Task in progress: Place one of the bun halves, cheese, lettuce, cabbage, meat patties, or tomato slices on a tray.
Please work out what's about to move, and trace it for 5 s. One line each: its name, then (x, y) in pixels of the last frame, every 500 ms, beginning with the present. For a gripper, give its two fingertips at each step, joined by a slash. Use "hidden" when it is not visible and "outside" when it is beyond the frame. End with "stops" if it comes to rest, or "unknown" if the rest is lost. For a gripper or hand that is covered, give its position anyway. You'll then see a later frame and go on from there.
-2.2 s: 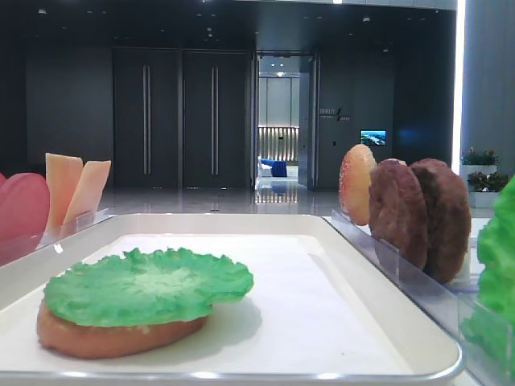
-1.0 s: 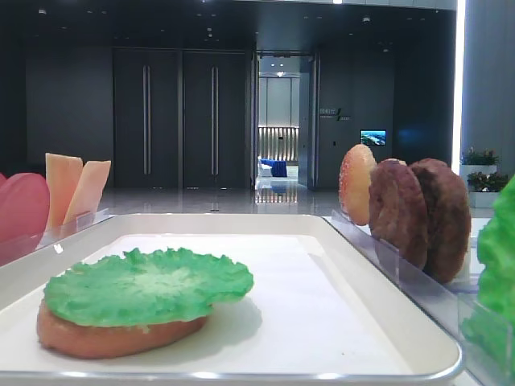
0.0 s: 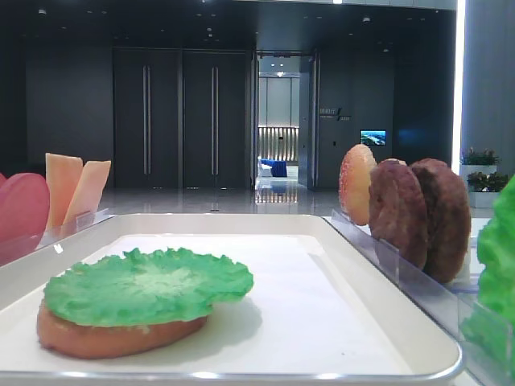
black robot gripper: outside outside outside outside outside outside (8, 98)/(0, 98) (52, 130)/(2, 130) (66, 159)/(7, 159) (55, 159)/(0, 159) (62, 158)/(2, 158)

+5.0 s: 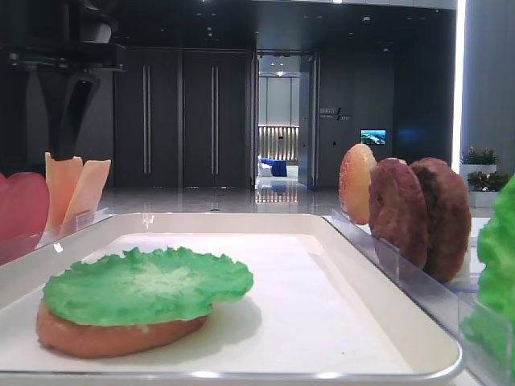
red tomato slice: (18, 220) (18, 220) (18, 220) (18, 220) (18, 220) (17, 220) (19, 199) (33, 161) (56, 143) (44, 133) (7, 142)
black robot gripper: (62, 158)/(2, 158) (60, 188)/(0, 188) (52, 193)/(0, 192) (43, 197)/(0, 196) (33, 200)/(2, 198) (22, 199)/(7, 198) (23, 177)/(8, 176) (38, 137)/(22, 137) (62, 117)/(44, 117) (48, 103)/(33, 105) (7, 108)/(0, 111)

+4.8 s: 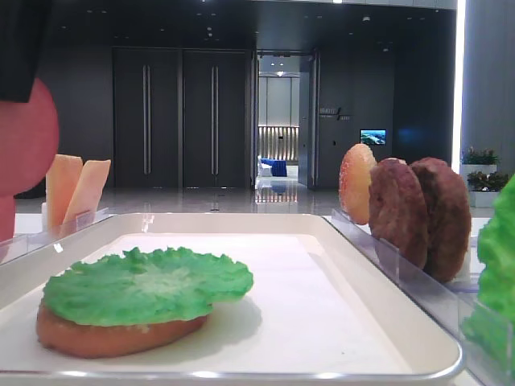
red tomato slice: (11, 133) (4, 153) (92, 167) (124, 137) (142, 111) (131, 149) (140, 187) (148, 204) (149, 211) (148, 225) (148, 239)
black robot gripper: (12, 101)/(0, 104) (3, 120)/(3, 123) (90, 133)/(67, 138) (114, 99)/(90, 114) (123, 77)/(105, 101) (110, 112)/(89, 138) (118, 153)/(95, 179) (126, 172)/(102, 197) (128, 176)/(103, 204) (129, 186)/(104, 217) (130, 196)/(105, 231)

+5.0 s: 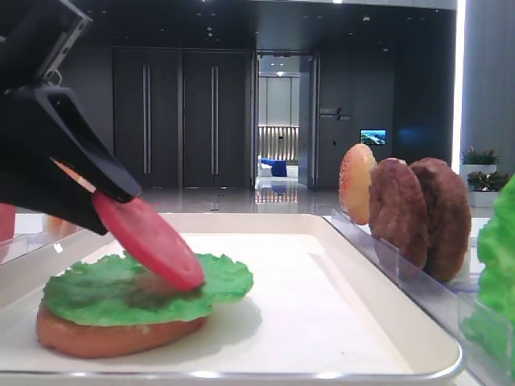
red tomato slice: (148, 239) (138, 248) (131, 259) (122, 277) stops
black robot gripper: (130, 196)/(105, 231) (145, 174)/(81, 246) (135, 149)/(50, 224) (111, 106)/(8, 177) outside outside outside outside outside outside outside

